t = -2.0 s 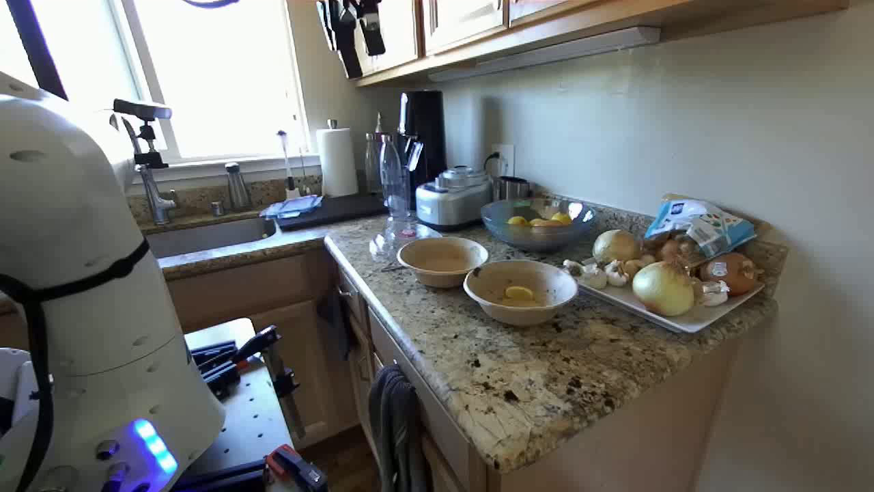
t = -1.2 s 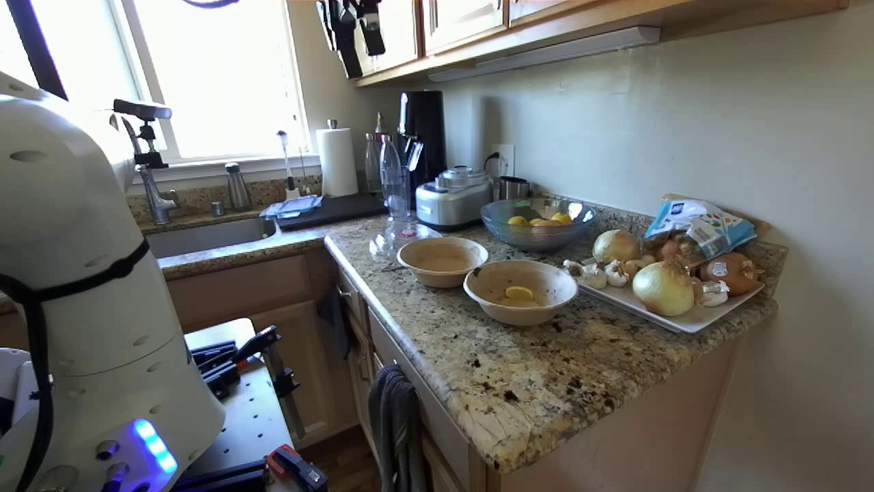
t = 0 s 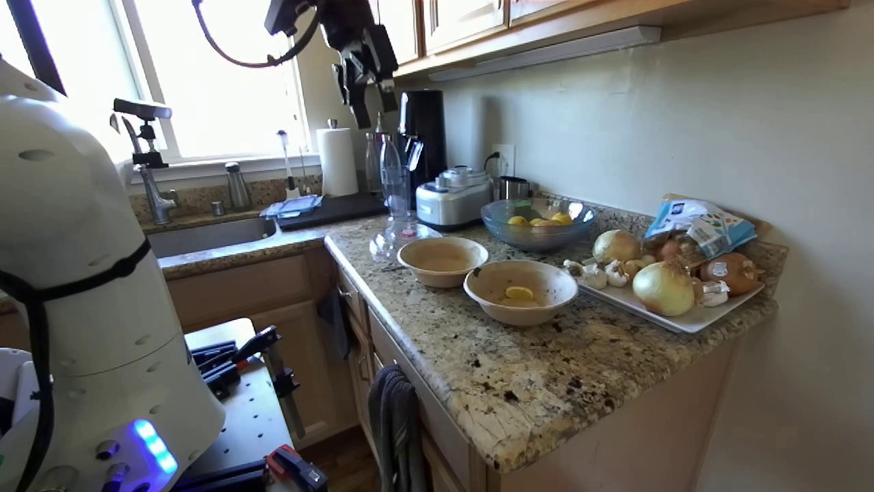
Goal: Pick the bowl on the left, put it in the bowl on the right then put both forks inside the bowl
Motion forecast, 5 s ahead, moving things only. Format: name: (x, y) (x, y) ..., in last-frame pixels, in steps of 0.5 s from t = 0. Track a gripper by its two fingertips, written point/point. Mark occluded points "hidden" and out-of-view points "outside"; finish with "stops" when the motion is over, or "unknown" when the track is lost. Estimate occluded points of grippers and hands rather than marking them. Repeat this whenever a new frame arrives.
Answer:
gripper: (392, 112)/(368, 127) (406, 155)/(380, 167) (408, 161)/(382, 173) (409, 184)/(382, 194) (417, 218)/(389, 226) (418, 226)/(390, 234) (410, 237)/(381, 244) (409, 242)/(380, 249) (414, 255)/(395, 260) (405, 257)/(401, 258) (404, 241)/(401, 242)

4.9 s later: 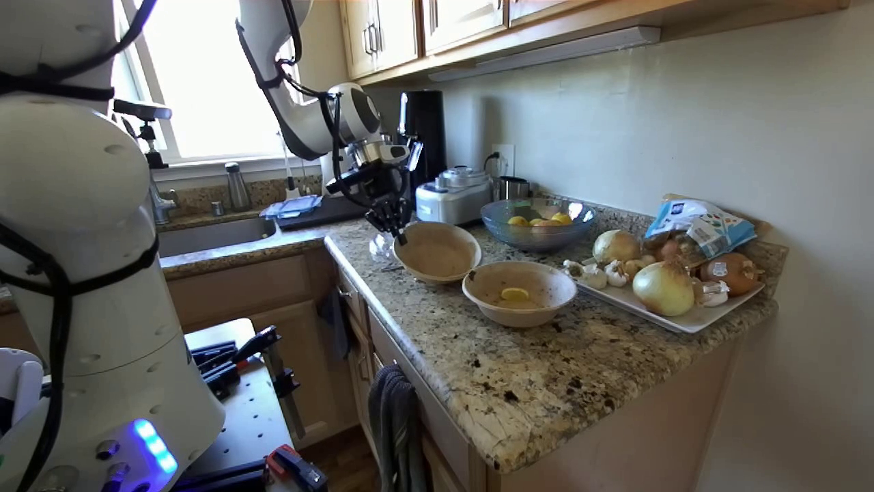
empty beige bowl: (437, 253) (441, 231) (455, 206) (481, 208) (502, 234) (505, 260) (509, 272) (515, 275) (516, 279) (507, 277) (507, 277)
gripper: (404, 243)/(401, 244) (407, 225)/(404, 227) (418, 206)/(416, 208) (443, 207)/(441, 208) (460, 232)/(457, 234) (461, 257)/(459, 259) (466, 265)/(464, 266) (472, 267)/(470, 268) (484, 267)/(473, 273) (488, 244)/(464, 259) (465, 229)/(438, 244)

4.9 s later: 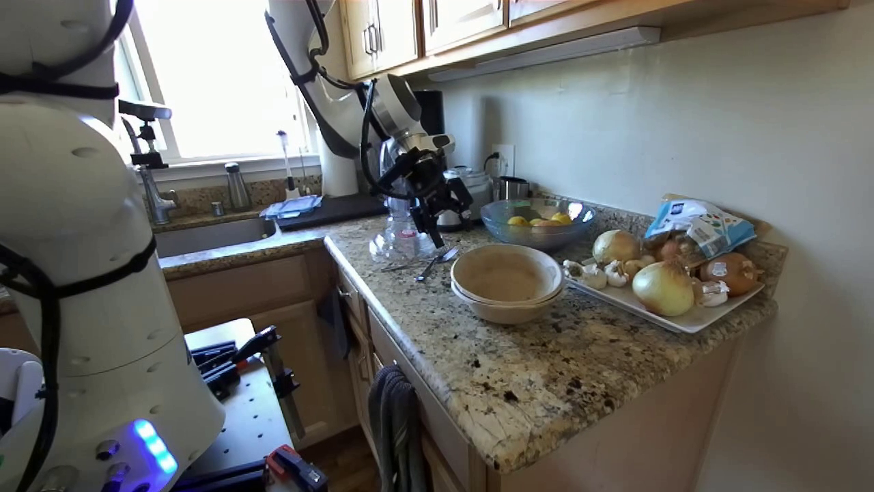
gripper: (469, 230)/(442, 245) (445, 223)/(418, 234) (434, 229)/(403, 235) (428, 244)/(395, 247) (428, 247)/(395, 249) (433, 251)/(400, 253) (446, 260)/(419, 261) (448, 264)/(430, 265) (445, 264)/(428, 264) (435, 264)/(431, 264) (435, 263)/(432, 263)

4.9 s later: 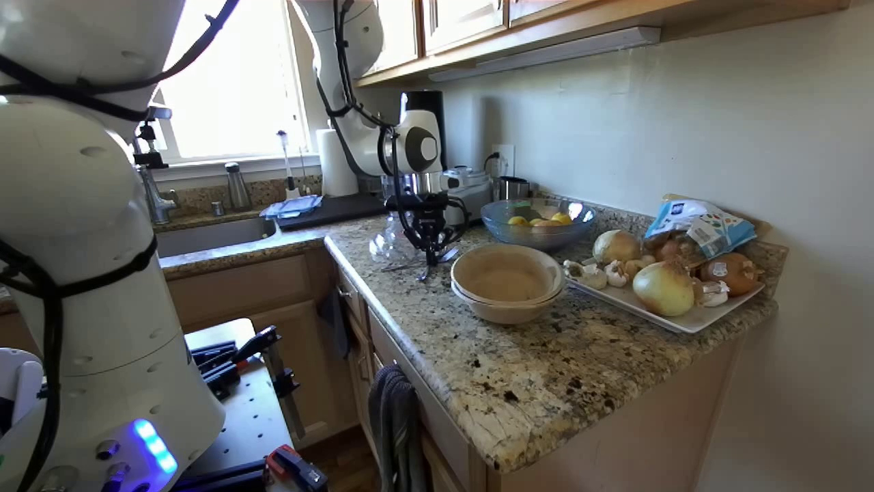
silver fork: (432, 264) (435, 256) (444, 243) (446, 242) (456, 234) (466, 225) (477, 216) (479, 234) (483, 254) (486, 275) (494, 283)
gripper: (435, 264)/(431, 264) (439, 254)/(435, 254) (448, 241)/(444, 241) (450, 240)/(446, 240) (451, 240)/(448, 240) (470, 230)/(466, 231) (483, 216)/(478, 216) (484, 234)/(480, 235) (482, 258)/(478, 258) (486, 279)/(482, 279) (498, 283)/(493, 282)

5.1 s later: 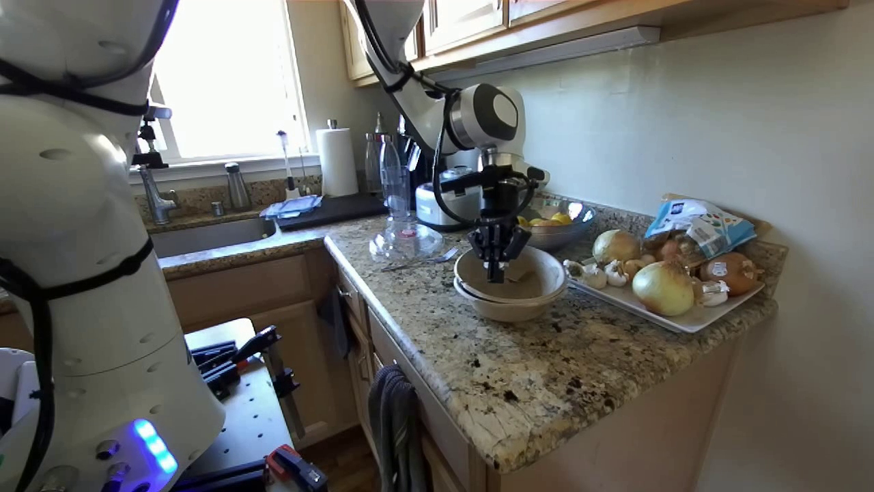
gripper: (499, 283)/(495, 282) (511, 270)/(491, 270) (516, 232)/(480, 236) (492, 202)/(461, 207) (464, 209)/(441, 210) (458, 218)/(438, 217) (453, 222)/(435, 220) (444, 239)/(431, 232) (437, 258)/(426, 248) (434, 266)/(424, 255) (432, 265)/(428, 260)

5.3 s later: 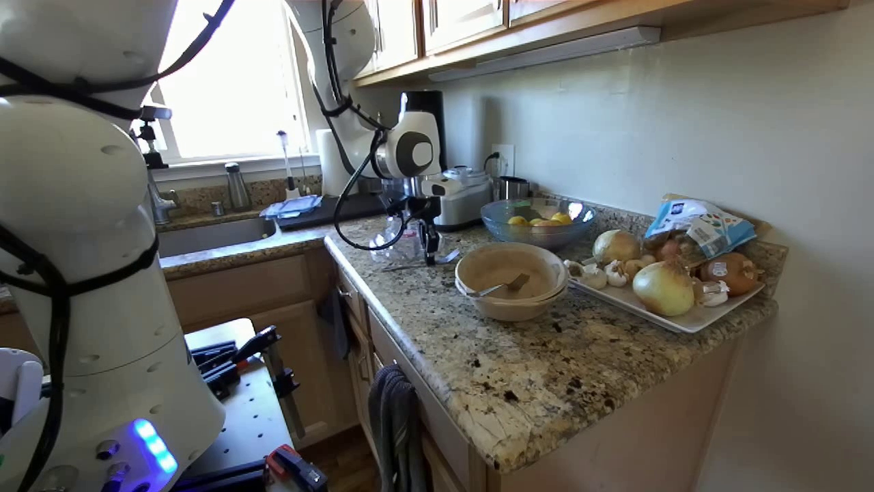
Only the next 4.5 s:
silver fork: (425, 262) (432, 261) (442, 253) (457, 234) (471, 265) stops
gripper: (431, 263)/(430, 262) (433, 263)/(433, 262) (449, 249)/(448, 248) (456, 213)/(455, 212) (456, 210)/(455, 209) (446, 232)/(443, 230) (456, 244)/(455, 235) (464, 264)/(469, 251) (464, 276)/(470, 263) (468, 276)/(471, 269)

